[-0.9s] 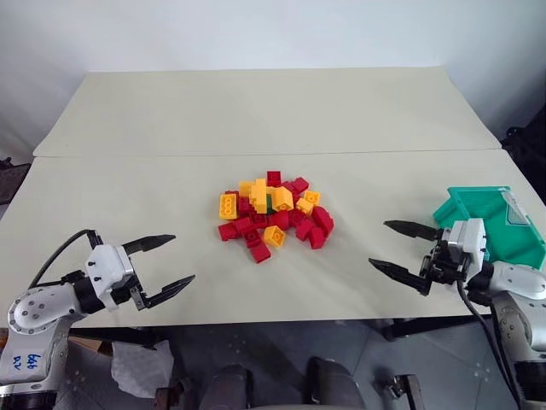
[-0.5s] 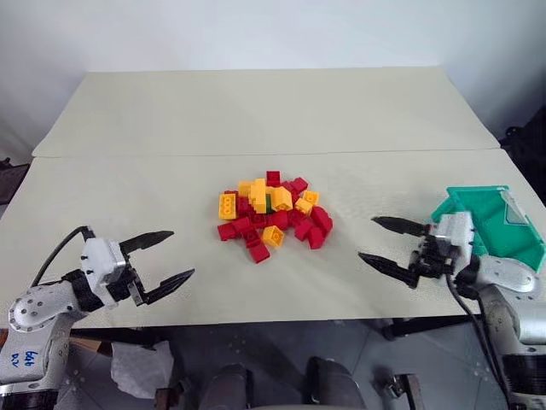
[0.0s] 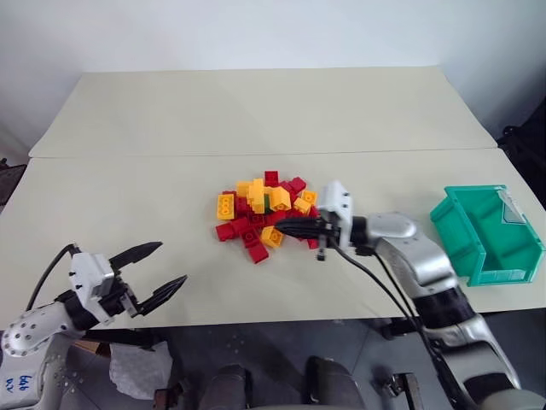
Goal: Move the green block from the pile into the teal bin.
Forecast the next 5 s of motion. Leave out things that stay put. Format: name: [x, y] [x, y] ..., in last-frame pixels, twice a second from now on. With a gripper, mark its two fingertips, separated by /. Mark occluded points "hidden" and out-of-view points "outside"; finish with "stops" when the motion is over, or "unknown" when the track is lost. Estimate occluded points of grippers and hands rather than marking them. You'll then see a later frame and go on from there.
green block: [267, 203] [255, 204] [252, 204] [250, 203] [250, 203] [249, 205] [252, 197] [257, 183] [374, 164] [500, 221] hidden
long stepped yellow block: [257, 195] [249, 178] [247, 176] [246, 175] [246, 175] [244, 175] [245, 175] [246, 175] [256, 174] [260, 174] [264, 174]
small yellow block: [280, 199] hidden hidden [284, 198] [283, 200] hidden hidden [288, 201] [294, 200] [298, 200] [301, 200]
left gripper: [163, 243]/[188, 275] [177, 232]/[202, 266] [179, 230]/[204, 264] [181, 230]/[206, 262] [180, 232]/[206, 264] [179, 234]/[205, 266] [180, 233]/[206, 265] [182, 227]/[209, 260] [229, 216]/[247, 255] [260, 213]/[270, 255] [261, 215]/[271, 255]
right gripper: [276, 223]/[274, 226] [254, 189]/[254, 192] [254, 202]/[252, 206] [260, 196]/[251, 213] [256, 186]/[251, 215] [251, 193]/[249, 213] [254, 187]/[252, 203] [260, 171]/[257, 188] [382, 153]/[372, 168] [520, 213]/[498, 224] [528, 220]/[489, 229]

